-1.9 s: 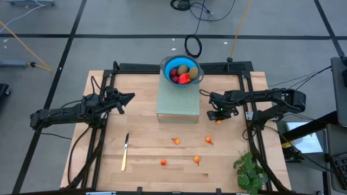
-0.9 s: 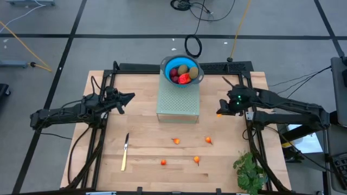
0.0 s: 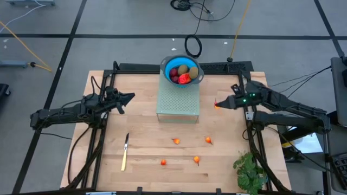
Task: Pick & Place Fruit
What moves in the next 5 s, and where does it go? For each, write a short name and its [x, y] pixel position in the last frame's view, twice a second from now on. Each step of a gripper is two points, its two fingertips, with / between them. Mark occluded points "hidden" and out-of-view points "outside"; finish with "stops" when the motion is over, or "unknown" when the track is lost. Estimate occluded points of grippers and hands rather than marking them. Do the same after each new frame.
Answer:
red-orange cherry: [217, 106] [215, 100] [215, 99] [215, 98] [216, 99] [226, 112] [235, 118] [231, 114] [209, 92] [198, 85] [196, 73]
robot's right gripper: [215, 105]/[216, 105] [214, 100]/[214, 98] [215, 100]/[214, 97] [215, 100]/[214, 95] [216, 102]/[215, 97] [229, 117]/[226, 112] [239, 121]/[235, 116] [234, 115]/[231, 110] [207, 92]/[207, 88] [196, 89]/[197, 85] [195, 76]/[197, 71]

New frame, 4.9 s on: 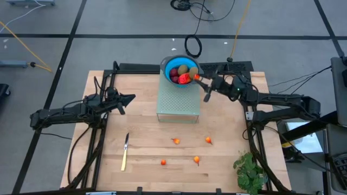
red-orange cherry: [196, 77] [197, 59] [190, 53] [190, 59] [190, 62] [190, 62] [191, 62] [191, 62] [190, 67] stops
robot's right gripper: [195, 79]/[197, 74] [196, 60]/[199, 56] [188, 54]/[190, 52] [187, 61]/[189, 58] [189, 64]/[190, 62] [189, 64]/[190, 62] [190, 64]/[191, 62] [189, 64]/[191, 62] [189, 64]/[192, 61] [196, 68]/[196, 67] [208, 79]/[208, 79]

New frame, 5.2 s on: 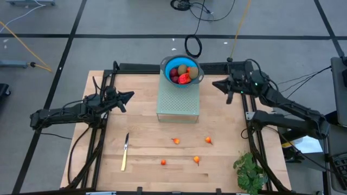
robot's right gripper: [212, 83]/[212, 83] [218, 90]/[218, 90] [218, 93]/[218, 93] [220, 93]/[220, 93] [217, 106]/[217, 106] [214, 117]/[214, 117] [212, 127]/[212, 127] [207, 133]/[207, 133] [199, 139]/[199, 139] [197, 146]/[197, 146] [203, 145]/[203, 145]

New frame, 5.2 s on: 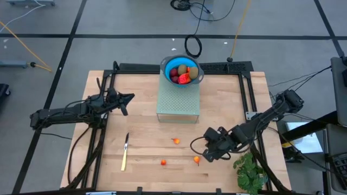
robot's left gripper: [135, 94]/[135, 95] [135, 94]/[135, 95] [138, 104]/[138, 105] [138, 104]/[138, 105] [138, 104]/[138, 104] stops
robot's right gripper: [206, 145]/[206, 145] [209, 143]/[209, 143] [209, 148]/[212, 143] [207, 148]/[212, 141] [206, 144]/[211, 138] [206, 142]/[211, 136] [207, 142]/[212, 136] [207, 141]/[211, 137] [206, 141]/[208, 139] [199, 146]/[200, 144] [196, 143]/[195, 140]

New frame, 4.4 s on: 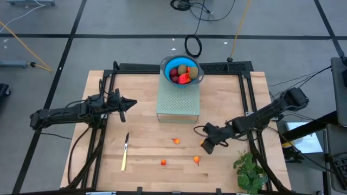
yellow-orange cherry: [203, 143] [202, 141] [201, 139] [199, 136] [196, 117] [198, 89] [200, 71] [197, 65] [194, 63] [190, 62] [190, 63]
robot's right gripper: [201, 145]/[202, 143] [196, 144]/[195, 141] [200, 140]/[197, 137] [200, 141]/[198, 137] [194, 122]/[194, 117] [195, 89]/[198, 85] [197, 72]/[200, 68] [195, 63]/[198, 60] [187, 61]/[189, 58] [188, 64]/[190, 62] [188, 65]/[190, 62]

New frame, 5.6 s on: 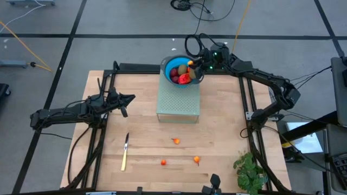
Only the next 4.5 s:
robot's left gripper: [135, 95]/[136, 96] [135, 95]/[136, 96] [135, 95]/[136, 96] [135, 95]/[136, 96] [135, 94]/[135, 95] [134, 91]/[134, 92] [139, 91]/[139, 92] [154, 98]/[154, 99] [167, 113]/[167, 114] [177, 134]/[177, 135]
robot's right gripper: [189, 66]/[190, 63] [188, 65]/[191, 61] [192, 62]/[193, 61] [195, 68]/[195, 68] [202, 77]/[202, 77] [215, 85]/[215, 85] [225, 90]/[225, 90] [228, 92]/[228, 92] [231, 96]/[231, 96] [230, 98]/[230, 98]

